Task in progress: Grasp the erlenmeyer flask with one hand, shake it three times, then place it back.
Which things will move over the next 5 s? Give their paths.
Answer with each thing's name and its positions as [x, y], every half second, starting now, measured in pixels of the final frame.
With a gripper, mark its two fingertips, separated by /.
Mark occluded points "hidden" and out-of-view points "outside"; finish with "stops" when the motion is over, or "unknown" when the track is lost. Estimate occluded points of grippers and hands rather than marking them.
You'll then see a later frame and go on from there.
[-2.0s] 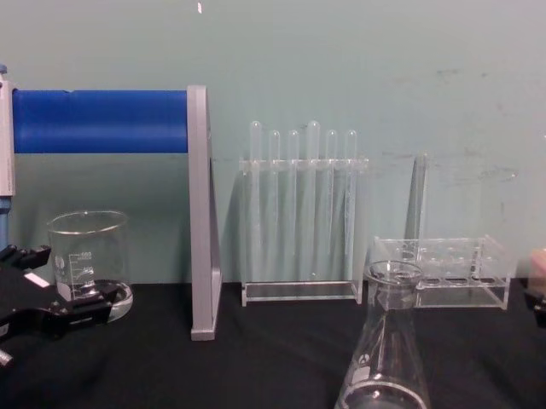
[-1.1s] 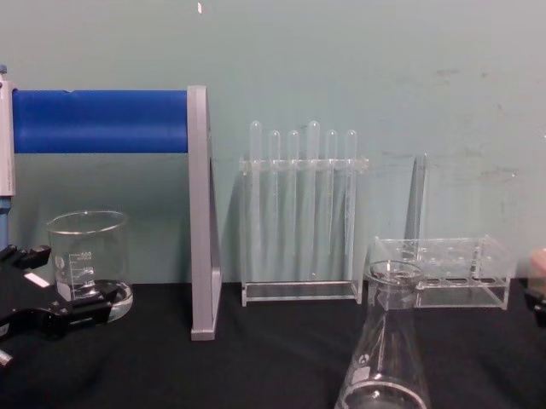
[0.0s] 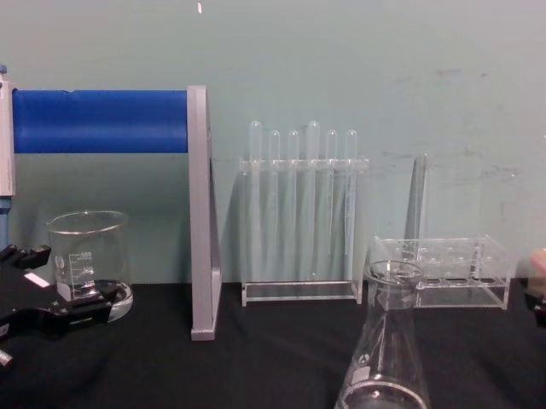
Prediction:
robot's right gripper: [538, 301]/outside [538, 301]/outside [538, 301]/outside [536, 300]/outside [505, 319]/outside [449, 338]/[498, 305] [400, 333]/[448, 298] [371, 326]/[420, 294] [358, 317]/[409, 287] stops

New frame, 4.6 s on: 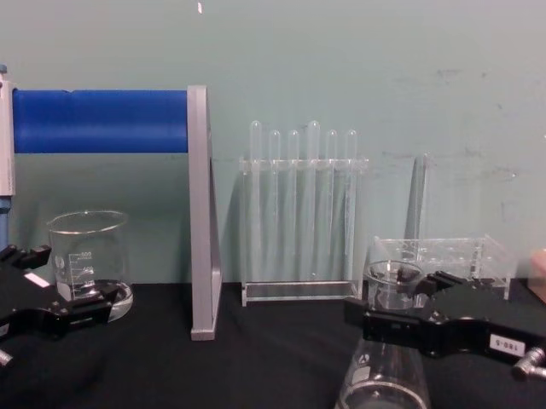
glass erlenmeyer flask: [386, 364] [388, 363] [389, 362] [394, 344] [401, 312] [387, 302] [353, 311] [287, 339] [249, 351] [328, 301] [408, 270]
robot's right gripper: [356, 313]/[407, 284] [358, 312]/[405, 285] [370, 304]/[394, 291] [371, 294]/[395, 280] [384, 238]/[409, 227] [386, 234]/[412, 224] [337, 242]/[363, 230] [238, 272]/[268, 252] [203, 287]/[235, 263] [299, 237]/[327, 223] [393, 209]/[421, 201]

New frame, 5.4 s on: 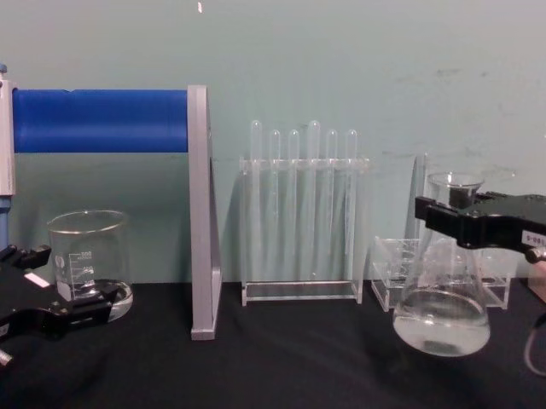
glass erlenmeyer flask: [444, 267] [411, 280] [325, 310] [277, 337] [270, 332] [326, 298] [393, 274] [429, 264] [395, 281] [325, 318] [275, 341]
robot's right gripper: [428, 211]/[457, 204] [400, 220]/[428, 212] [308, 243]/[336, 230] [242, 274]/[271, 254] [220, 281]/[250, 258] [308, 228]/[336, 217] [386, 211]/[414, 204] [428, 204]/[457, 199] [383, 219]/[411, 211] [301, 251]/[330, 237] [245, 279]/[273, 259]

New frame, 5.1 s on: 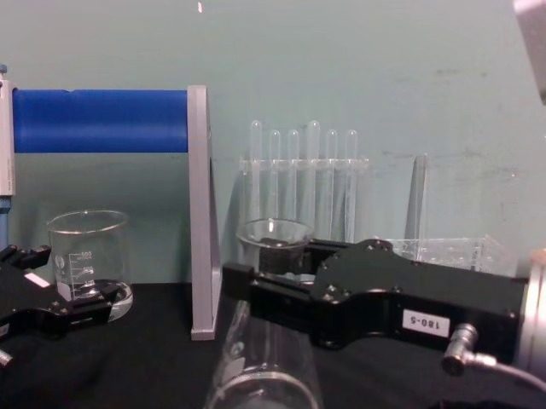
glass erlenmeyer flask: [266, 344] [310, 320] [392, 277] [438, 263] [411, 272] [383, 280] [359, 291] [354, 318] [348, 345] [343, 369] [341, 378]
robot's right gripper: [240, 281]/[269, 260] [289, 248]/[316, 233] [383, 214]/[409, 206] [437, 203]/[464, 197] [392, 211]/[418, 204] [350, 211]/[377, 202] [342, 225]/[369, 215] [337, 250]/[364, 238] [329, 282]/[355, 268] [321, 311]/[347, 295] [320, 320]/[346, 304]

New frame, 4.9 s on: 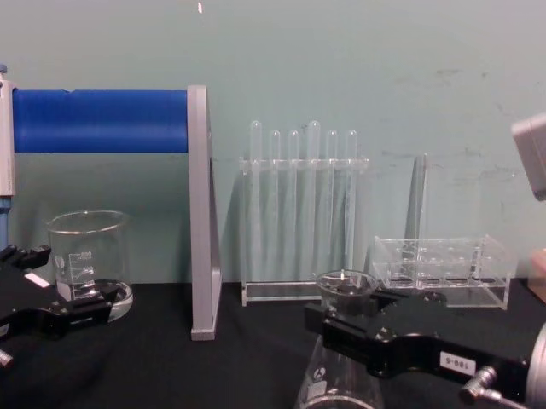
robot's right gripper: [320, 319]/[345, 303] [320, 320]/[346, 304] [309, 326]/[356, 298] [305, 330]/[362, 296] [313, 338]/[368, 299] [380, 361]/[427, 317] [455, 338]/[505, 302] [480, 288]/[544, 257] [469, 289]/[534, 257] stops

